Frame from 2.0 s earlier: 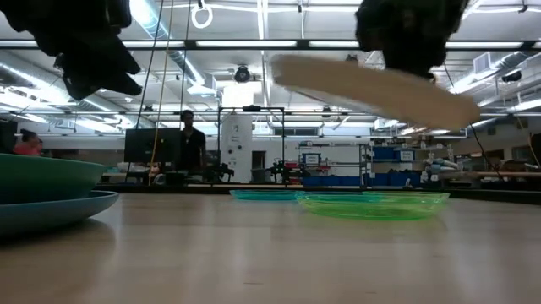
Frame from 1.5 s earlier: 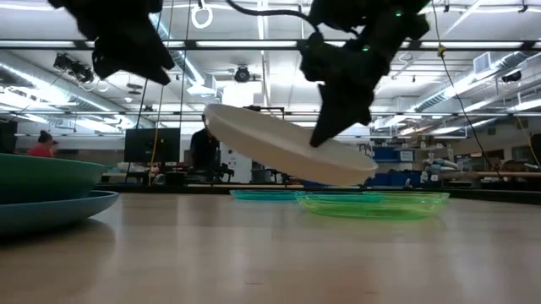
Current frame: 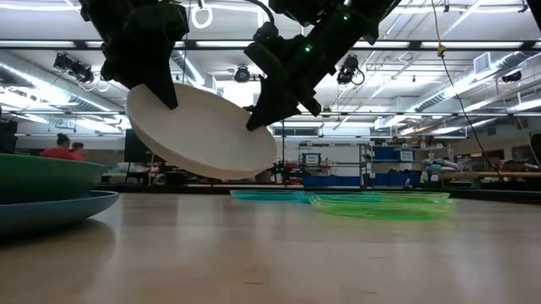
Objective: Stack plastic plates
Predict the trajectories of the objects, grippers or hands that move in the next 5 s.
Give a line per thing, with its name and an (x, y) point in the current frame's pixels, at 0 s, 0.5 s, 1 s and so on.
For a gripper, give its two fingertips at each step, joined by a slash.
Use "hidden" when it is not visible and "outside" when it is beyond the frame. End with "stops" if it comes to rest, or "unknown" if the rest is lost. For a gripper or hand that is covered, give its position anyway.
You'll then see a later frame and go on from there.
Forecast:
white plate: (201, 132) (195, 139) (189, 143) (167, 133) (112, 79) (60, 37) (20, 42) (2, 59) (5, 109) (17, 149) hidden
robot's left gripper: (166, 111)/(174, 107) (167, 111)/(170, 109) (167, 111)/(169, 109) (155, 107)/(157, 105) (140, 66)/(141, 62) (59, 34)/(56, 26) outside outside outside outside (25, 82)/outside
robot's right gripper: (248, 128)/(249, 129) (247, 127)/(249, 128) (238, 118)/(248, 123) (257, 95)/(270, 103) (267, 100)/(280, 103) (267, 101)/(280, 104) (267, 100)/(279, 103) (263, 97)/(276, 102) stops

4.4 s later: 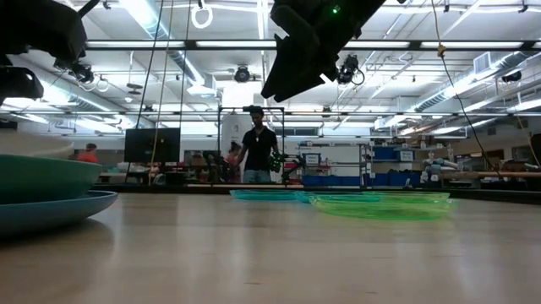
robot's left gripper: outside (9, 91)/outside (47, 104)/(26, 87) (31, 140)/(4, 131) (75, 134)/(58, 129) (91, 130)/(74, 128) stops
robot's right gripper: (263, 97)/(275, 101) (262, 96)/(274, 101) (260, 119)/(272, 120) (270, 128)/(280, 127) (279, 137)/(288, 132) (273, 141)/(284, 141) (286, 173)/(298, 175) (295, 180)/(305, 183) (295, 191)/(304, 194) (295, 192)/(300, 194) (292, 189)/(292, 189)

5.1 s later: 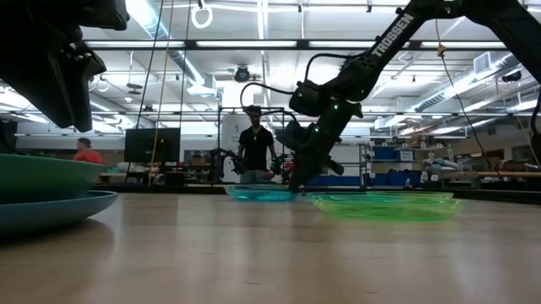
translucent blue plate: (262, 193) (248, 185) (228, 165) (211, 152) (188, 137) (149, 104) (98, 70) (30, 93) (2, 129) (4, 155) hidden
robot's left gripper: (88, 130)/(72, 127) (89, 130)/(75, 126) (81, 116)/(69, 107) (86, 92)/(73, 81) (94, 76)/(78, 70) (84, 52)/(59, 43) (76, 40)/(47, 28) (63, 2)/outside (61, 1)/outside (60, 2)/outside (54, 2)/outside
robot's right gripper: (289, 188)/(289, 188) (275, 177)/(275, 178) (256, 150)/(256, 150) (244, 134)/(244, 134) (228, 121)/(228, 121) (207, 98)/(207, 98) (187, 94)/(188, 94) (101, 99)/(102, 100) (30, 128)/(30, 128) (27, 145)/(44, 154) (83, 122)/(97, 130)

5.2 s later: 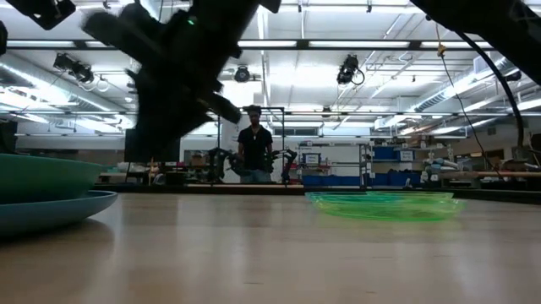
translucent blue plate: (351, 198) (351, 198) (351, 198) (351, 198) (351, 198) (351, 198) (351, 198) (350, 199) (350, 199) (350, 199) (339, 198)
robot's left gripper: (53, 14)/outside (50, 37)/(26, 13) (54, 36)/(32, 12) (48, 36)/(23, 10) (47, 36)/(23, 10) (49, 36)/(24, 11) (58, 36)/(36, 13) (64, 36)/(44, 14) stops
robot's right gripper: (138, 154)/(149, 157) (265, 165)/(269, 162) (290, 150)/(291, 149) (309, 154)/(309, 153) (349, 154)/(350, 154) (346, 177)/(347, 177) (346, 177)/(347, 177) (345, 195)/(347, 195) (341, 188)/(342, 190) (343, 196)/(344, 197) (341, 196)/(341, 196)

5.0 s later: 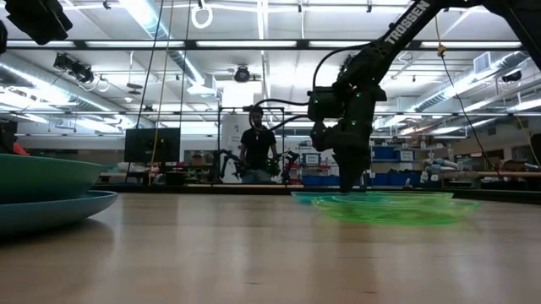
translucent blue plate: (339, 198) (309, 192) (266, 159) (232, 133) (177, 113) (91, 101) (19, 88) (3, 118) hidden hidden hidden
robot's left gripper: (63, 37)/(43, 15) (63, 37)/(43, 15) (59, 40)/(42, 16) (39, 57)/(15, 36) (36, 53)/(9, 31) (26, 56)/outside (29, 60)/(2, 40) (32, 59)/(7, 39) stops
robot's right gripper: (341, 196)/(341, 196) (326, 185)/(326, 185) (291, 147)/(291, 147) (275, 132)/(275, 132) (240, 123)/(240, 123) (163, 105)/(163, 105) (56, 86)/(56, 86) (14, 118)/(14, 118) (18, 131)/(30, 140) (129, 133)/(138, 141) (280, 166)/(279, 167)

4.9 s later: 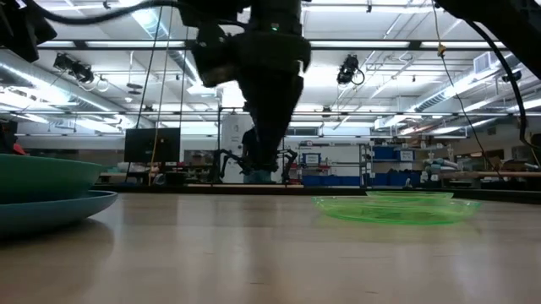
translucent green plate: (397, 210) (397, 210) (397, 210) (397, 210) (395, 210) (367, 203) (281, 184) (183, 165) (116, 98) (62, 54) (38, 42)
opaque green deep plate: (31, 179) (31, 179) (31, 179) (31, 179) (31, 179) (31, 179) (31, 179) (29, 179) (20, 179) (15, 179) (15, 179)
robot's left gripper: (33, 59)/(7, 40) (35, 60)/(9, 41) (37, 60)/(12, 42) (37, 60)/(12, 42) (37, 60)/(12, 41) (37, 60)/(12, 42) (37, 60)/(12, 42) (31, 78)/(8, 67) (40, 76)/(20, 65) stops
robot's right gripper: (265, 165)/(265, 166) (309, 171)/(305, 172) (333, 191)/(325, 192) (338, 203)/(325, 205) (343, 210)/(337, 211) (335, 187)/(335, 188) (302, 164)/(303, 165) (253, 153)/(254, 153) (216, 102)/(217, 103) (157, 76)/(158, 77) (104, 71)/(105, 72)

